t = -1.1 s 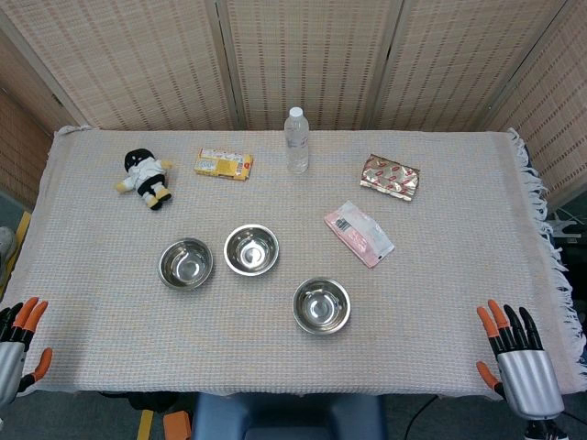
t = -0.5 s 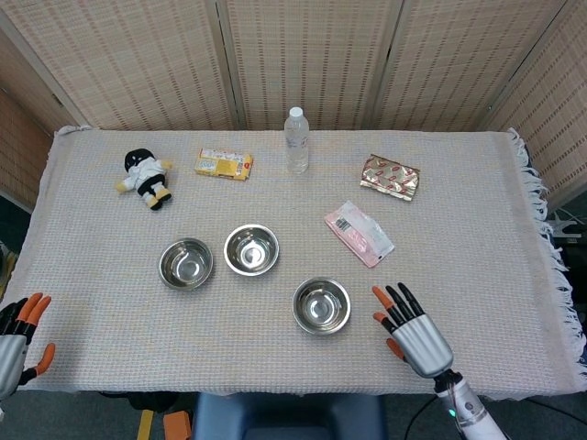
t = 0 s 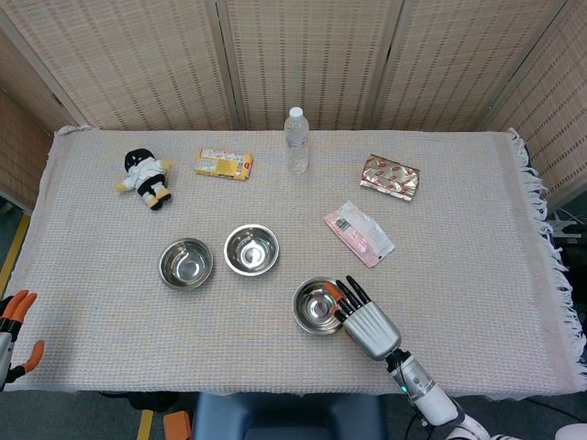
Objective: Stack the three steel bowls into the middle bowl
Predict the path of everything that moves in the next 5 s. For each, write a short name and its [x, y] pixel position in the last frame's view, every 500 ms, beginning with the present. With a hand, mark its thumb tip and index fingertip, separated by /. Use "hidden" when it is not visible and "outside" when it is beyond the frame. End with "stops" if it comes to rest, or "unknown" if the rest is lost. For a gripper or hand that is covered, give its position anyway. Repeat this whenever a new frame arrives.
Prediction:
steel bowl: [321, 305] [316, 302] [289, 267] [257, 245] [250, 248] stops
steel bowl: [185, 264] [185, 264] [185, 264] [185, 264] [185, 264] [185, 264] [185, 264] [185, 264] [184, 266] [190, 242] [223, 235]
left robot hand: [40, 342]/[35, 294] [37, 340]/[33, 294] [34, 339]/[30, 294] [26, 338]/[21, 292] [33, 338]/[29, 291] [71, 334]/[74, 288] [120, 309]/[131, 272] [159, 290]/[171, 264] [171, 291]/[176, 275] [179, 265]/[180, 252] [208, 257]/[211, 243]
right robot hand: [342, 325]/[335, 312] [331, 324]/[324, 312] [306, 288]/[300, 277] [269, 261]/[260, 244] [287, 267]/[272, 234] [377, 297]/[364, 254] [500, 346]/[508, 300] [500, 343]/[505, 296] [501, 344]/[505, 294] [503, 344]/[507, 294] [506, 344]/[512, 292]

